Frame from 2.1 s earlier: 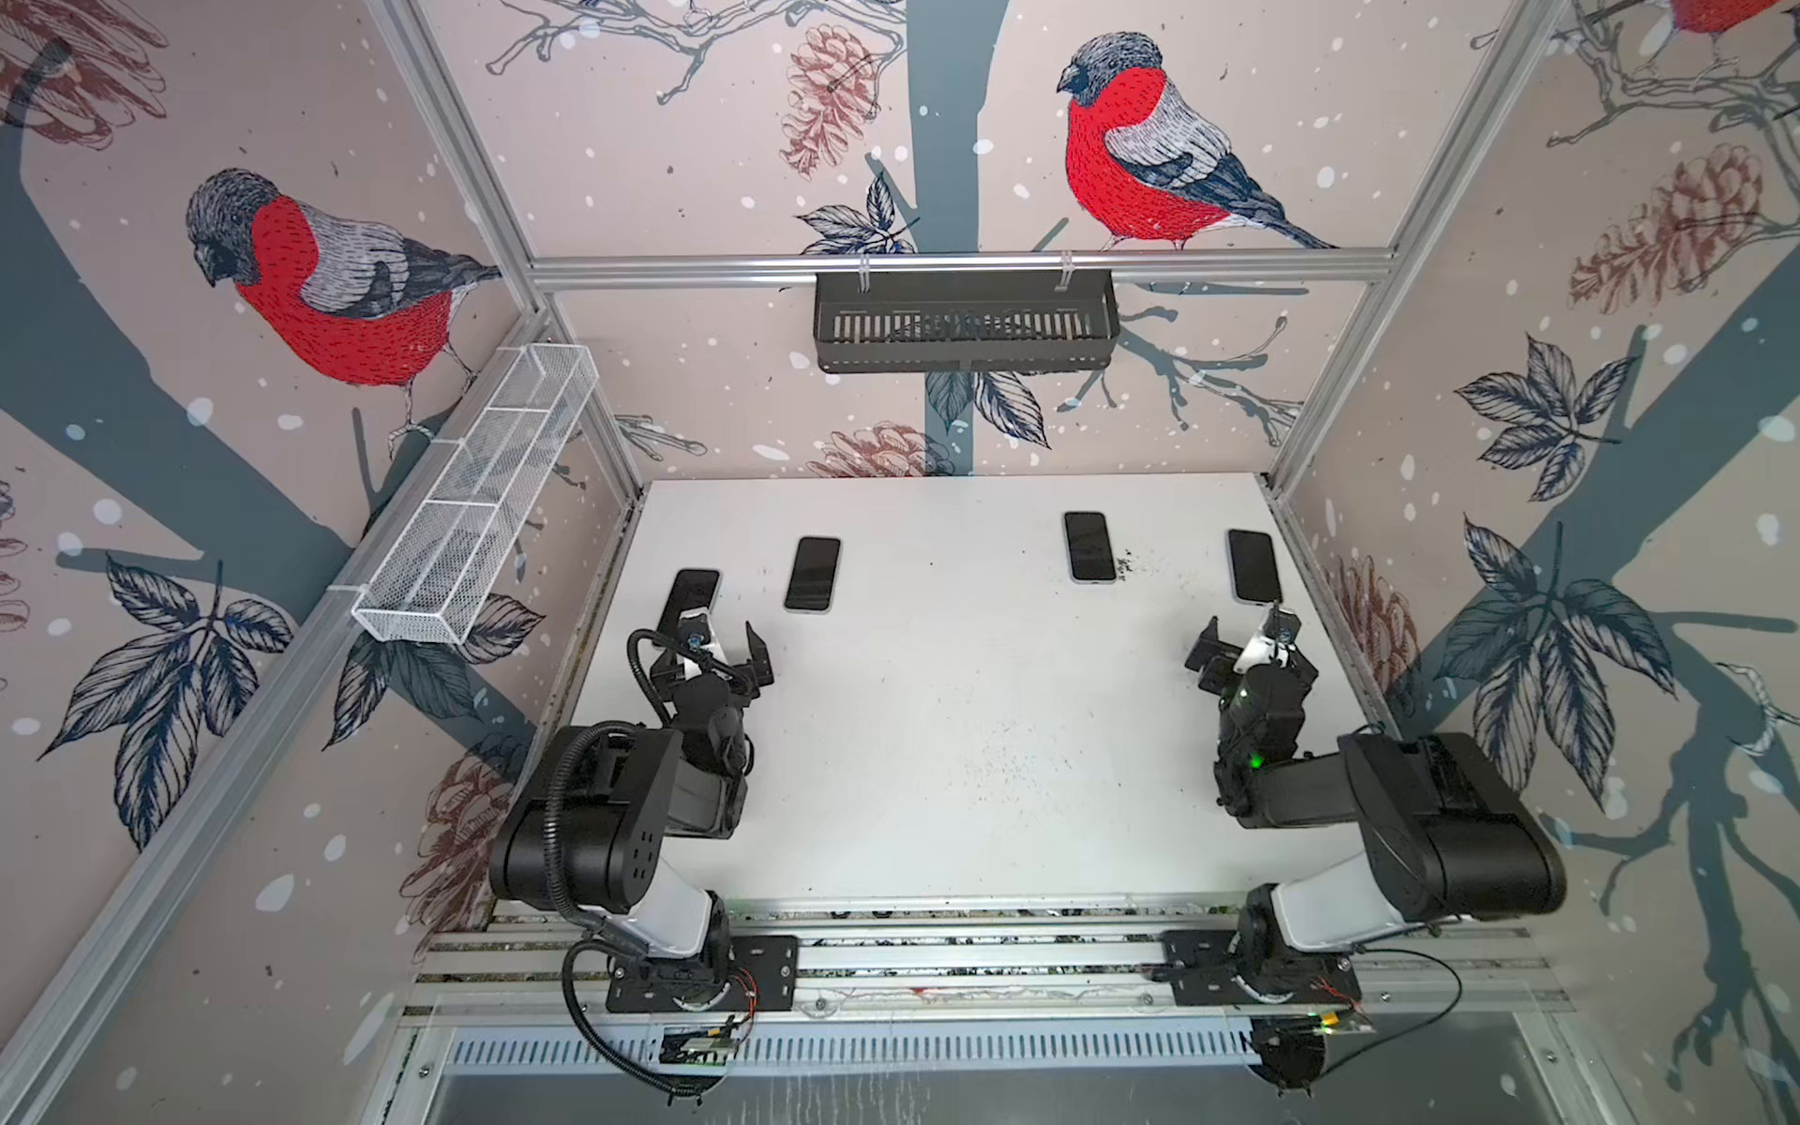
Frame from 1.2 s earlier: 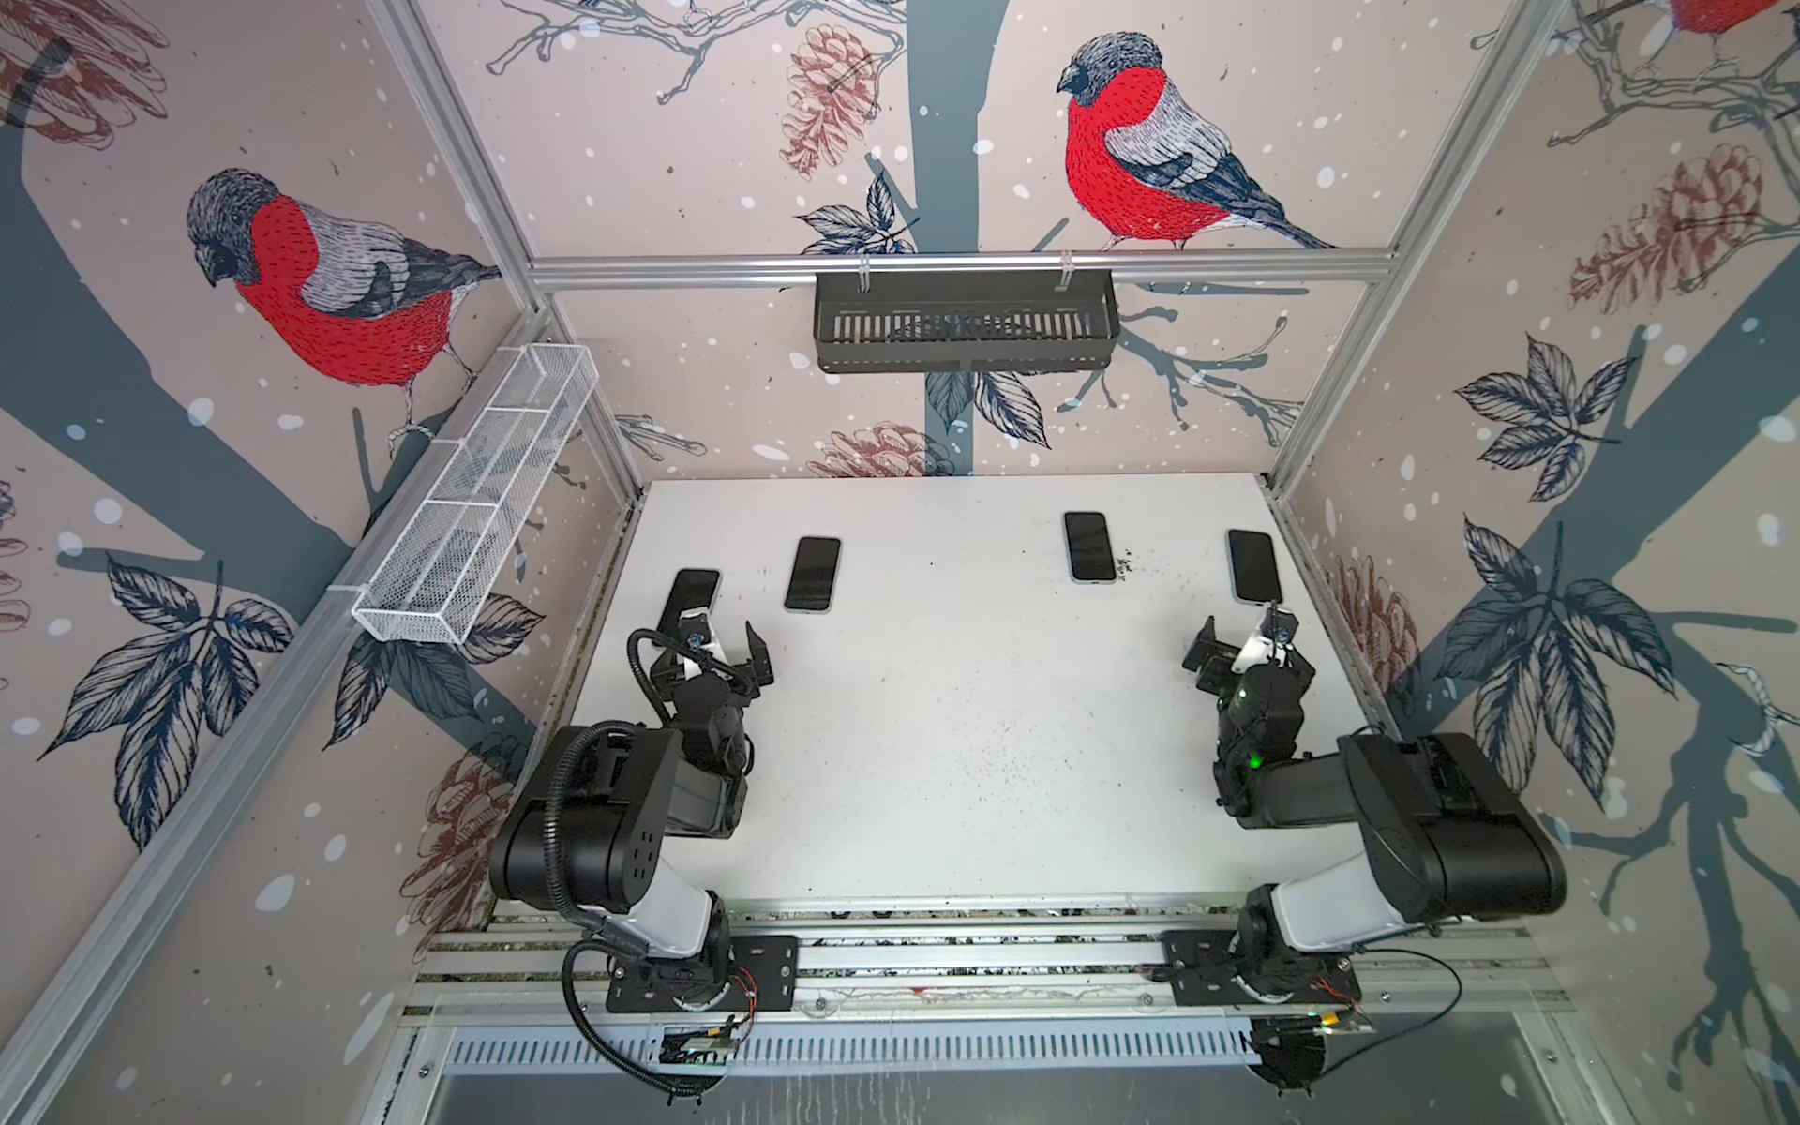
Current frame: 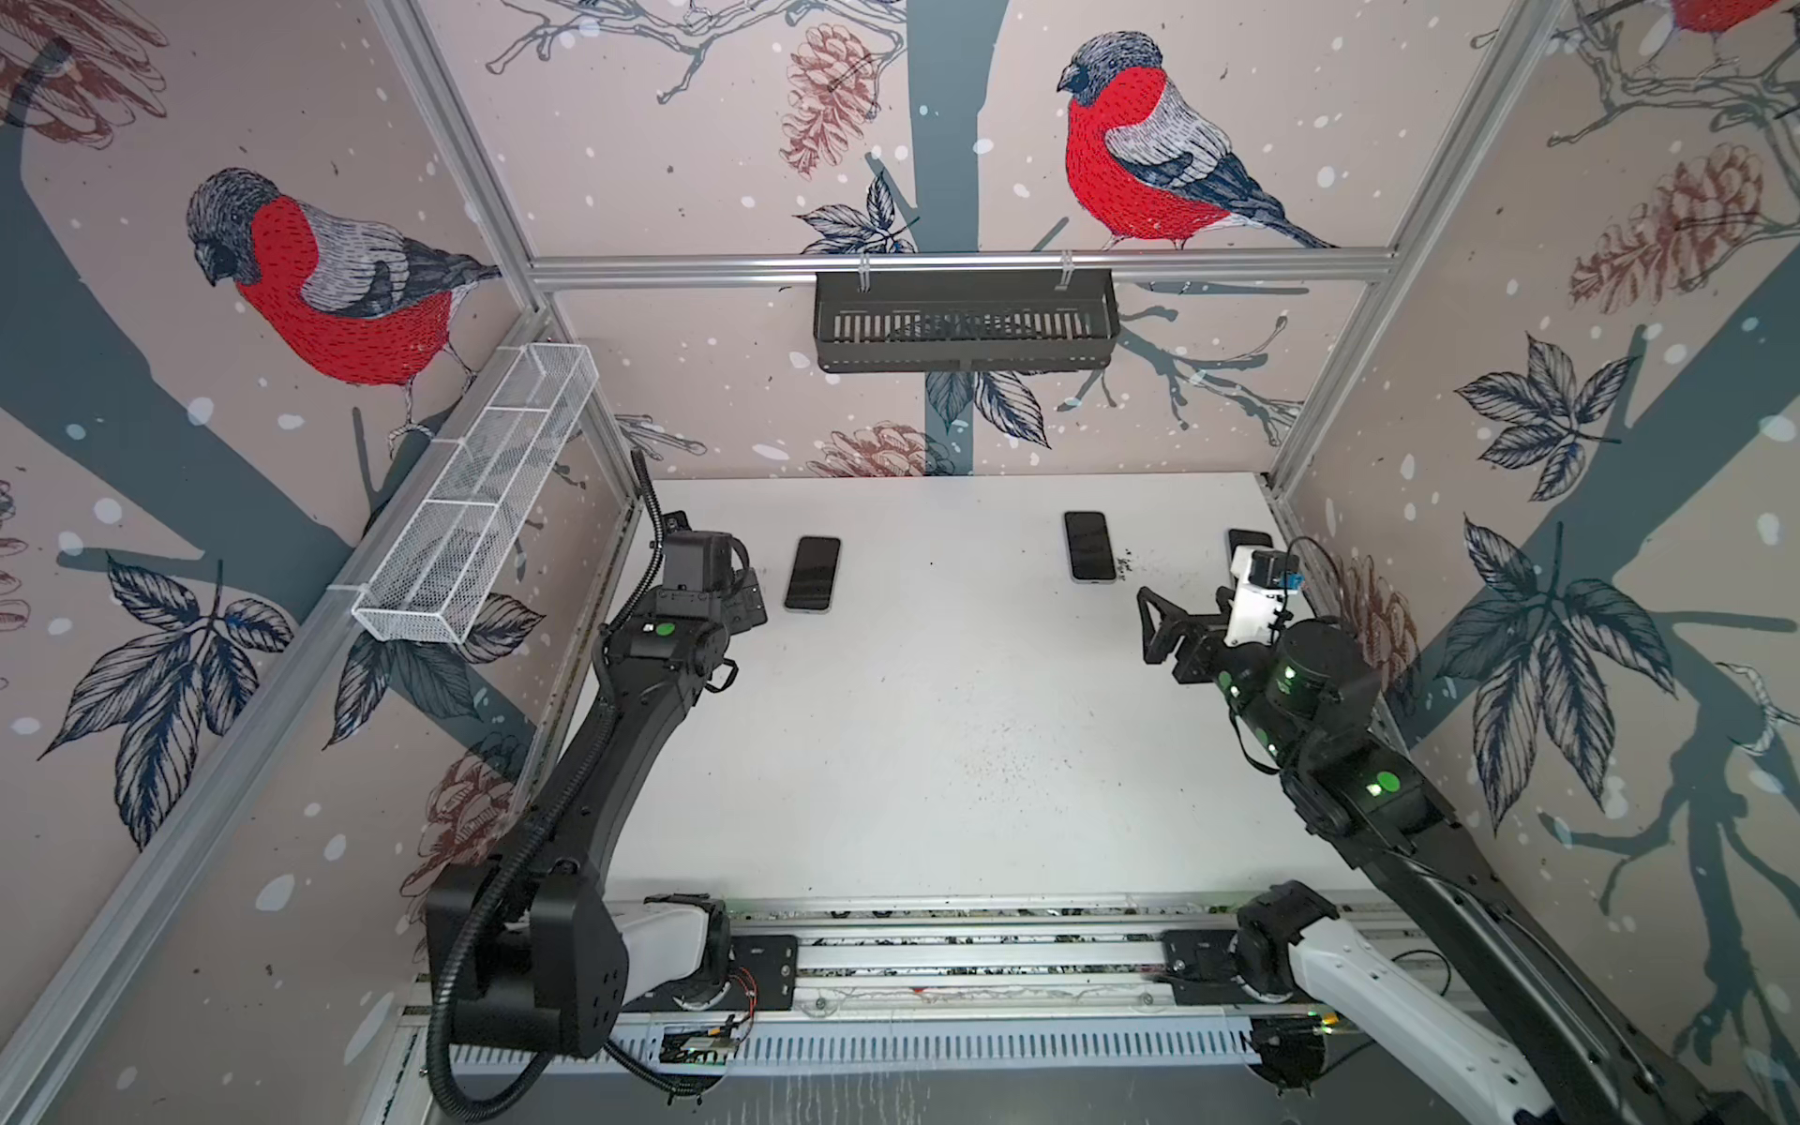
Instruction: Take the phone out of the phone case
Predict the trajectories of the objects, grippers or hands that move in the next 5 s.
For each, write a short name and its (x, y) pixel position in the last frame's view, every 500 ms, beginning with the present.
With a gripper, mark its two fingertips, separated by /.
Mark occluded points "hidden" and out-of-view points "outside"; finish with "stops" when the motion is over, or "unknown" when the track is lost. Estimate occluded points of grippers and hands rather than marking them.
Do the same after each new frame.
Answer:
robot's left gripper: (661, 609)/(736, 588) (675, 614)/(740, 610) (666, 625)/(727, 618) (656, 632)/(716, 620) (656, 633)/(715, 621) (649, 626)/(711, 612) (638, 618)/(700, 605) (653, 613)/(714, 600) (668, 621)/(727, 608) stops
robot's right gripper: (1141, 593)/(1215, 592) (1087, 665)/(1149, 658) (1057, 704)/(1118, 696) (1036, 701)/(1098, 691) (1031, 695)/(1093, 685) (1033, 702)/(1095, 692) (1028, 709)/(1091, 697) (1024, 705)/(1086, 693) (1016, 707)/(1078, 694) (1029, 709)/(1092, 697) (1032, 714)/(1096, 702)

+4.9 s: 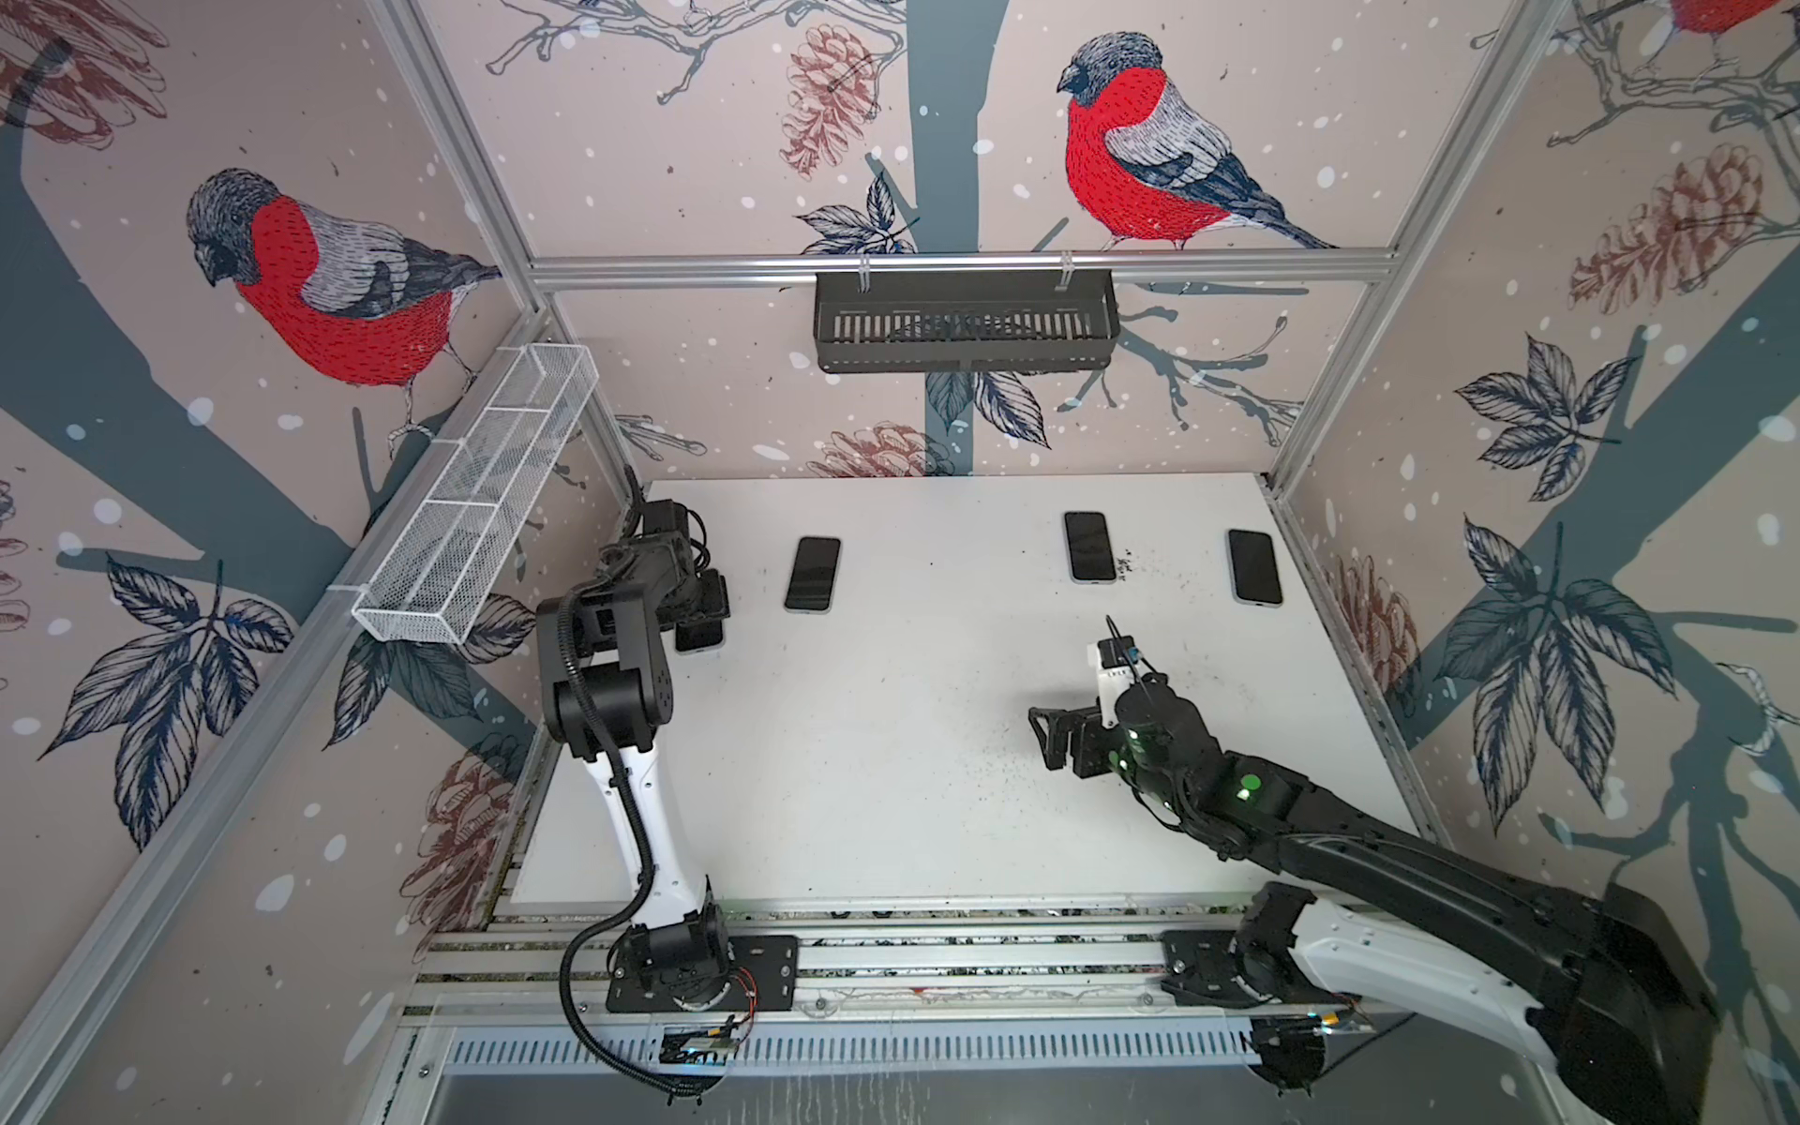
black phone in case: (700, 610) (709, 613) (728, 582) (848, 556) (937, 590) (964, 608) (977, 619) (990, 630) (1032, 619) (1052, 624) (1031, 670)
robot's left gripper: (680, 624)/(721, 615) (687, 627)/(731, 615) (710, 597)/(755, 584) (817, 557)/(863, 550) (926, 607)/(974, 606) (954, 636)/(1000, 637) (978, 641)/(1025, 645) (974, 647)/(1021, 651) (975, 621)/(1036, 639) (943, 593)/(999, 637) (976, 603)/(1004, 672)
robot's right gripper: (1031, 714)/(1095, 702) (1035, 712)/(1099, 701) (1029, 704)/(1090, 690) (1008, 694)/(1059, 674) (999, 671)/(1036, 659) (991, 679)/(1019, 672) (994, 680)/(1013, 675) (993, 679)/(997, 678) (1031, 669)/(1036, 666) (1054, 663)/(1058, 657) (1033, 705)/(1035, 698)

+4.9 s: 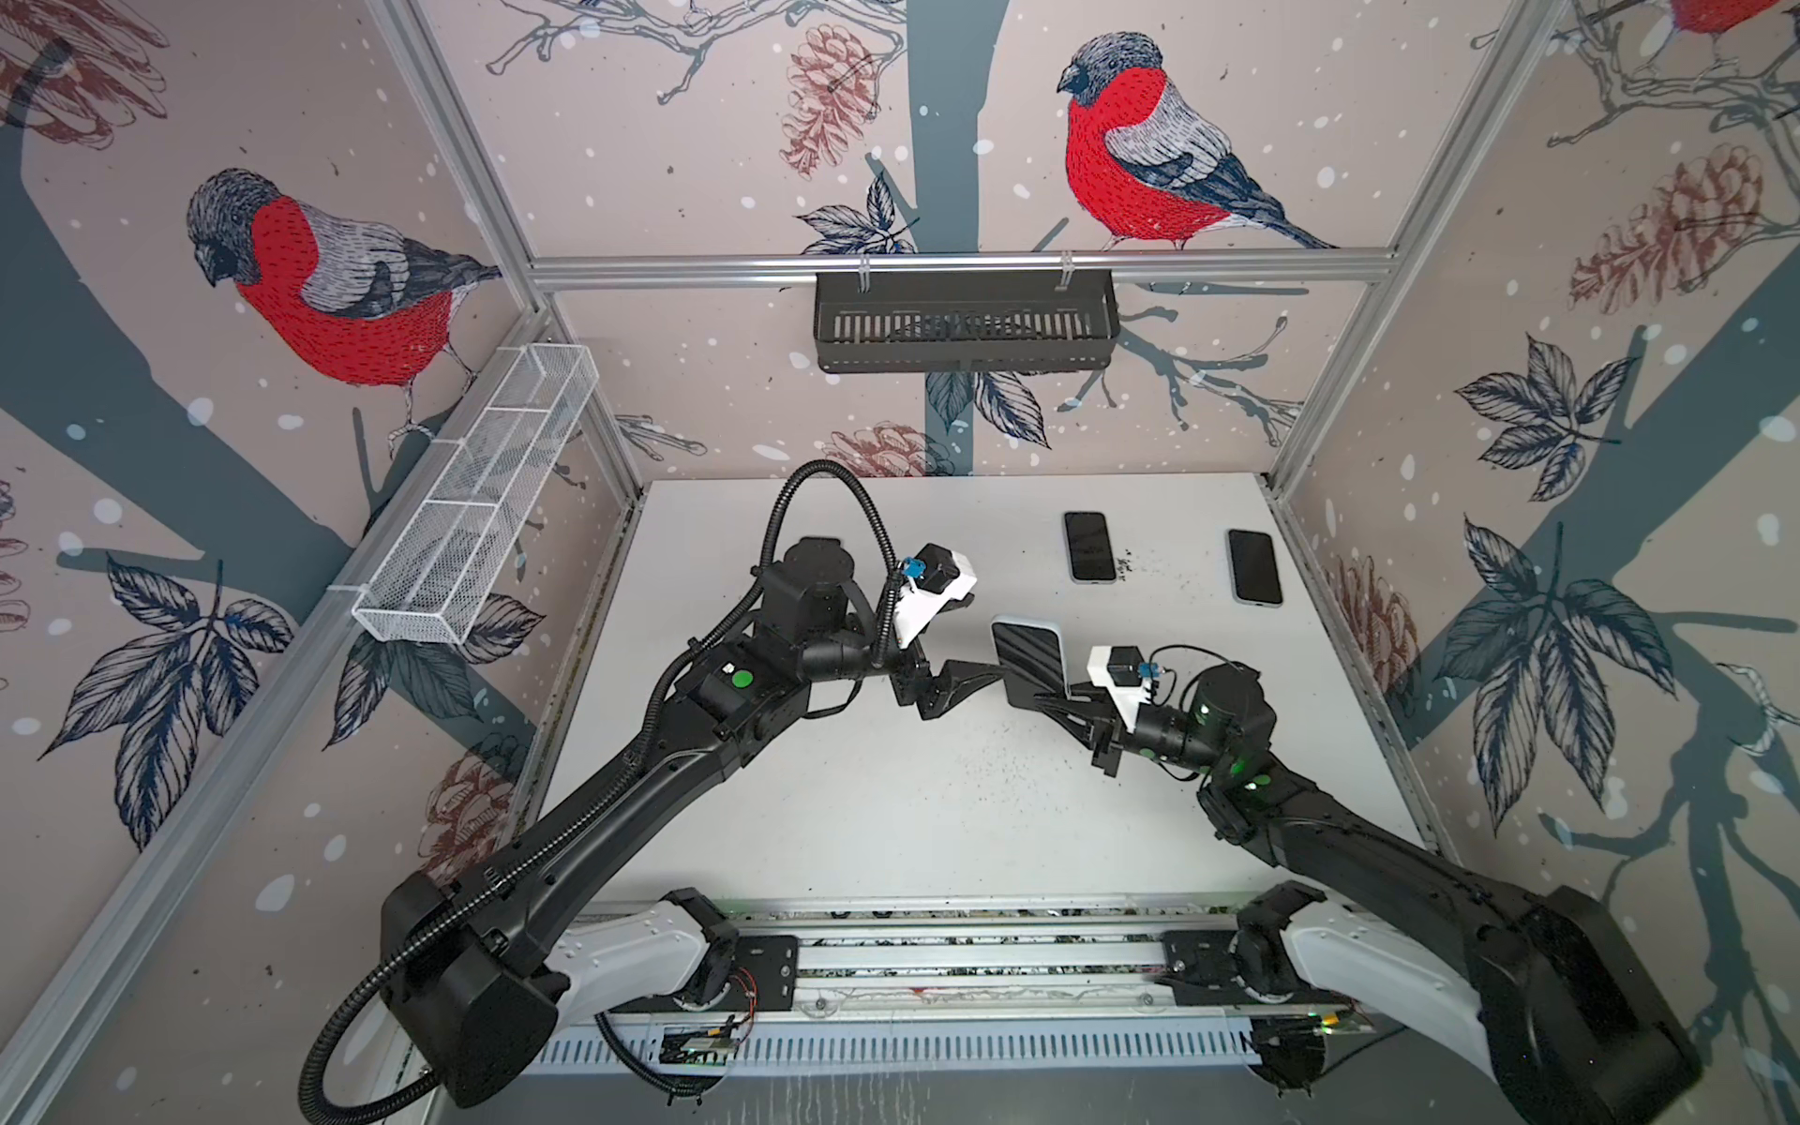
black phone in case: (1032, 667) (1025, 689) (1019, 702) (1021, 706) (997, 667) (986, 610) (991, 631) (996, 651) (1001, 666) (1010, 677) (1012, 687)
robot's left gripper: (974, 601)/(1005, 670) (980, 640)/(994, 693) (995, 657)/(1001, 685) (1006, 676)/(1007, 683) (973, 637)/(978, 643) (953, 589)/(958, 590) (951, 620)/(953, 618) (952, 659)/(952, 656) (954, 668)/(954, 665) (965, 681)/(965, 677) (968, 689)/(968, 686)
robot's right gripper: (1035, 701)/(1037, 693) (1028, 725)/(1030, 717) (1022, 736)/(1022, 728) (1021, 738)/(1022, 729) (1045, 675)/(1085, 623) (1102, 631)/(1143, 613) (1079, 683)/(1103, 682) (1063, 745)/(1071, 740) (1067, 733)/(1069, 727) stops

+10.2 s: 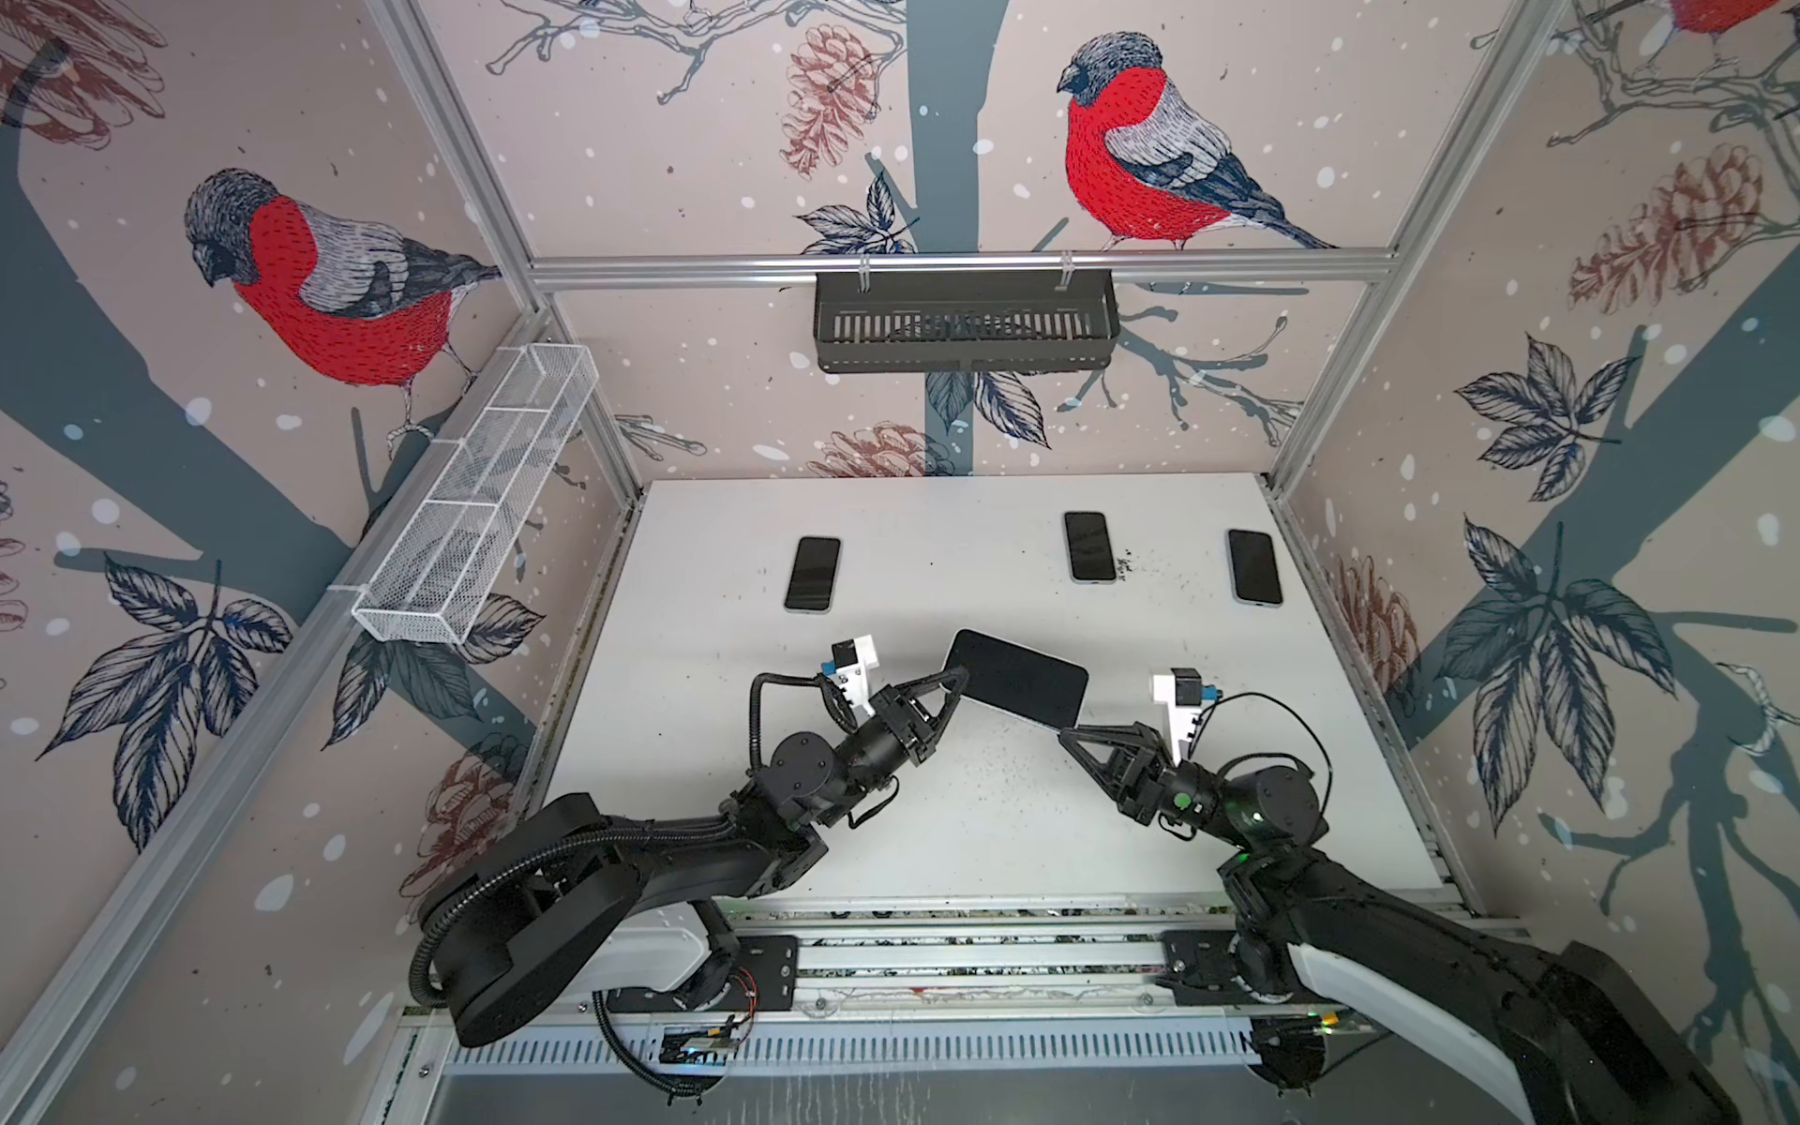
robot's left gripper: (966, 675)/(966, 672) (964, 668)/(965, 665) (955, 663)/(956, 661) (935, 657)/(936, 655) (956, 635)/(960, 635) (954, 643)/(959, 646) (967, 659)/(972, 662) (968, 664)/(972, 667) stops
robot's right gripper: (1062, 735)/(1062, 731) (1040, 762)/(1041, 757) (1028, 745)/(1038, 721) (1073, 695)/(1115, 690) (1073, 696)/(1110, 677) (1058, 718)/(1093, 685) (1047, 722)/(1079, 697) (1048, 721)/(1076, 698) (1042, 719)/(1069, 698) (1042, 711)/(1074, 696) (1065, 711)/(1099, 689)

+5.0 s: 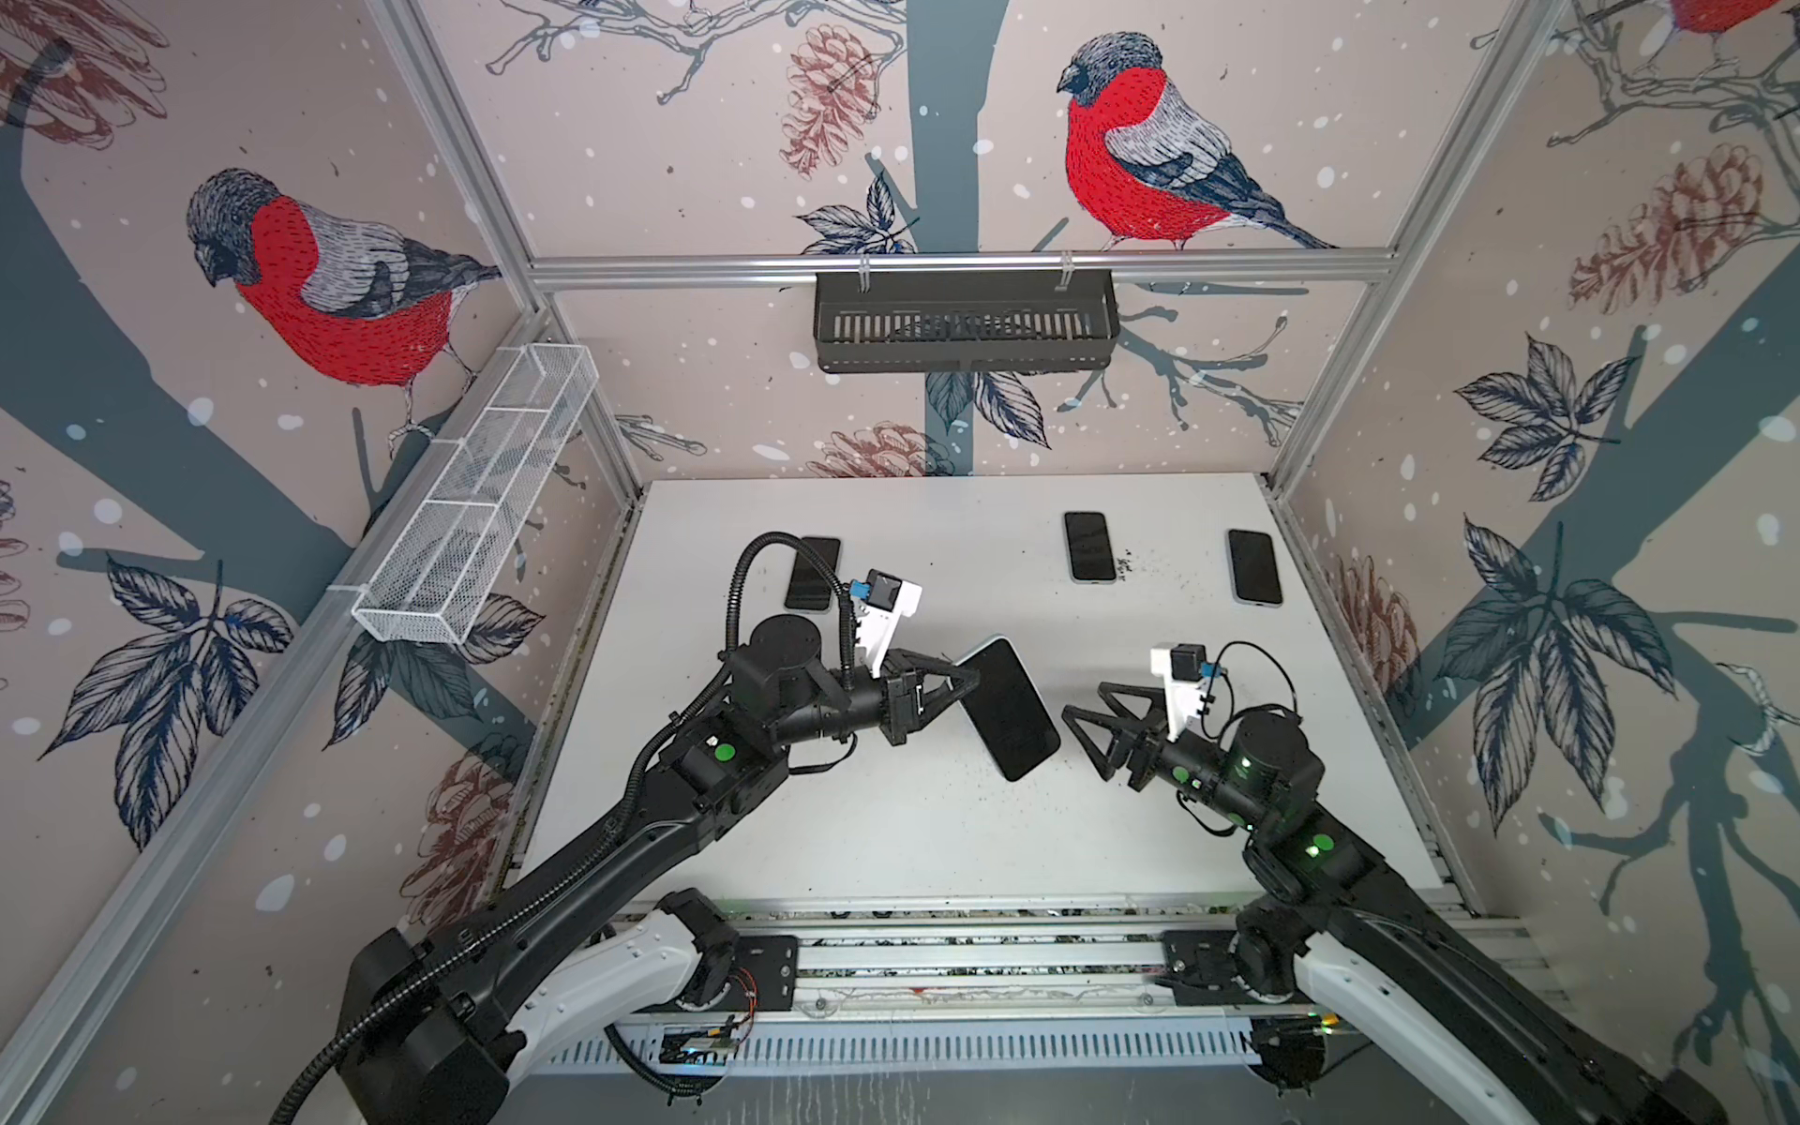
robot's right gripper: (1065, 711)/(1099, 689) (1059, 734)/(1082, 697) (1052, 771)/(1063, 734) (1069, 766)/(1064, 739) (1077, 777)/(1063, 751) (1078, 776)/(1061, 750) (1075, 772)/(1058, 746) (1065, 761)/(1051, 739) (1063, 749)/(1054, 734) stops

